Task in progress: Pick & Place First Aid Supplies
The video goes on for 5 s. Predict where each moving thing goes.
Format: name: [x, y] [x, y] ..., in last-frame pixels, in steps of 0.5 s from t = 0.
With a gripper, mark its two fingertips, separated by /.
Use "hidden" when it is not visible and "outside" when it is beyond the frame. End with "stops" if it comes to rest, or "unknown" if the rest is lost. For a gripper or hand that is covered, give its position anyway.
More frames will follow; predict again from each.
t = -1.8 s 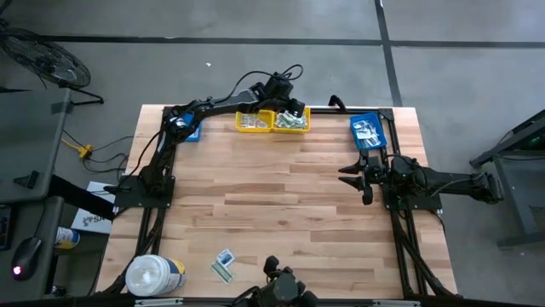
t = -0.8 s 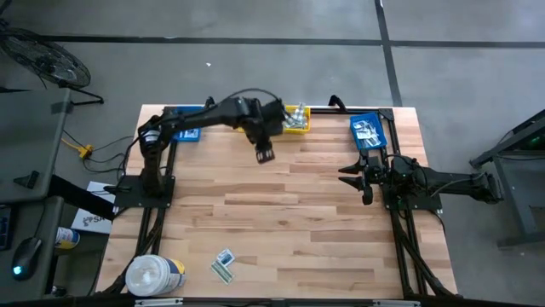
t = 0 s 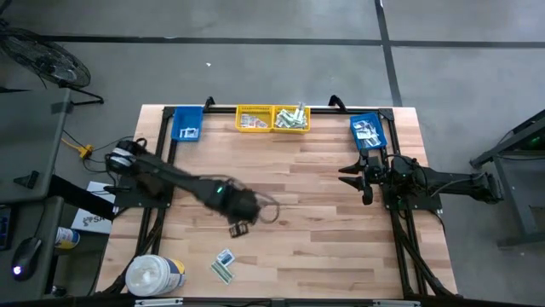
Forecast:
robot's left gripper: [240, 206]/[242, 211] [222, 232]/[225, 237] [223, 245]/[226, 250] [222, 246]/[227, 254] [219, 246]/[224, 254] [219, 249]/[221, 251] [219, 247]/[219, 247] [225, 212]/[225, 212] [227, 172]/[227, 173] [202, 146]/[202, 146] [200, 129]/[200, 129]

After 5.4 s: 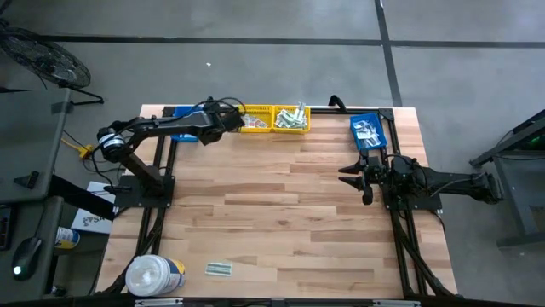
robot's left gripper: [213, 119]/[213, 119] [205, 102]/[205, 102] [192, 110]/[192, 110] [185, 122]/[185, 122] [184, 124]/[188, 121] [185, 123]/[193, 120] [197, 120]/[205, 122] [218, 156]/[223, 164] [215, 202]/[217, 211] [209, 232]/[209, 242] [208, 246]/[206, 256]

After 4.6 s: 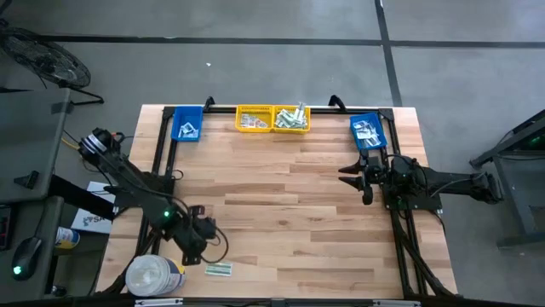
green and white wrapped bandage: [219, 269] [219, 269] [219, 269] [220, 268] [222, 267] [231, 258] [245, 243] [278, 192] [295, 141] [301, 115] [301, 107]
robot's left gripper: [208, 235]/[207, 245] [207, 248]/[205, 258] [210, 257]/[207, 267] [215, 259]/[212, 269] [215, 260]/[212, 269] [215, 263]/[215, 265] [241, 239]/[241, 239] [265, 190]/[265, 190] [289, 143]/[289, 143] [300, 108]/[300, 108] [292, 107]/[292, 107]

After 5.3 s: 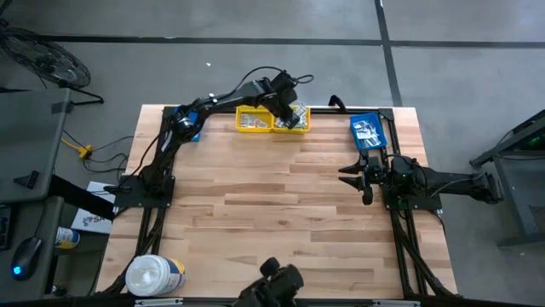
robot's left gripper: [290, 115]/[290, 115] [285, 120]/[285, 120] [282, 122]/[282, 122] [277, 119]/[277, 119] [276, 119]/[281, 120] [282, 112]/[287, 116] [299, 123]/[302, 129] [299, 154]/[301, 161] [285, 174]/[287, 179] [252, 174]/[253, 180] [235, 178]/[234, 184]

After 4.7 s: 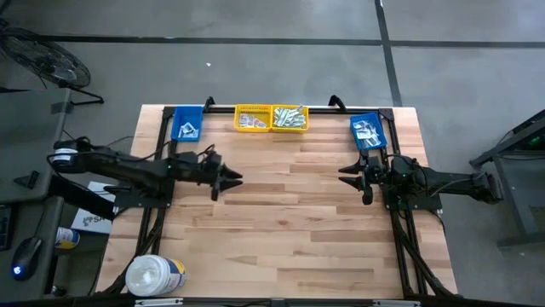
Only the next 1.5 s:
robot's left gripper: [244, 176]/[244, 181] [234, 178]/[233, 184] [225, 169]/[223, 176] [218, 192]/[214, 198]

